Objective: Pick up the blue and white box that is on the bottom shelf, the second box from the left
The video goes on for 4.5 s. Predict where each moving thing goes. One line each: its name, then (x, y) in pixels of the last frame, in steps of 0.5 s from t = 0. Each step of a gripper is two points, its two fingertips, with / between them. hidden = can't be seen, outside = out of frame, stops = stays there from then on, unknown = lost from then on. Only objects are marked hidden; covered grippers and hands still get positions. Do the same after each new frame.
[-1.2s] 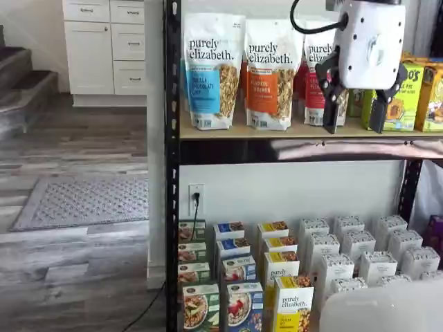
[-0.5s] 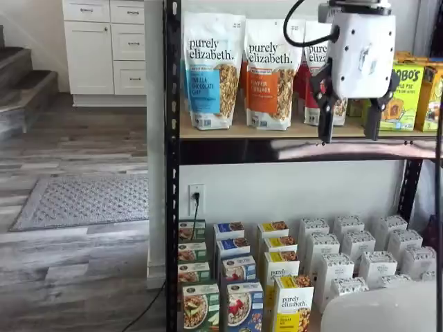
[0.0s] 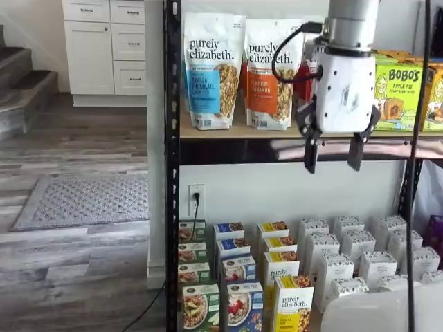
robot gripper: (310, 172)/(354, 169) (300, 203)/(343, 201) (287, 239)/(328, 236) (277, 270)/(315, 267) (263, 294)/(300, 292) (251, 309)/(287, 307) (248, 317)/(282, 314) (247, 318)/(280, 314) (244, 315)/(276, 311) (242, 309)/(272, 306)

